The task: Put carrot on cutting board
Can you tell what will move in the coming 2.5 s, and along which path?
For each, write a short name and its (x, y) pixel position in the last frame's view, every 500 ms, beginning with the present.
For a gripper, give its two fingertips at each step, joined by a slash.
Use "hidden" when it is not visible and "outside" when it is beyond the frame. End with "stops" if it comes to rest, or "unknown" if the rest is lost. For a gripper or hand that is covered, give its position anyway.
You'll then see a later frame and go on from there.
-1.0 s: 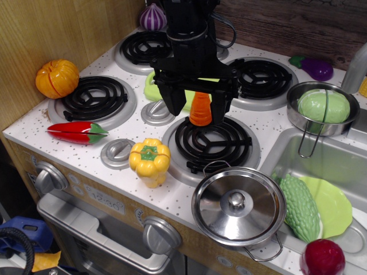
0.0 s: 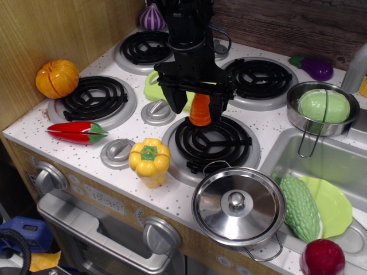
orange toy carrot: (201, 108) (198, 106) (194, 103) (192, 93) (183, 60) (186, 68)
black robot gripper: (177, 113)/(216, 121) (179, 105)/(210, 113) (181, 101)/(204, 107) (179, 89)/(200, 96) (171, 57)/(189, 65) (174, 65)/(191, 73)

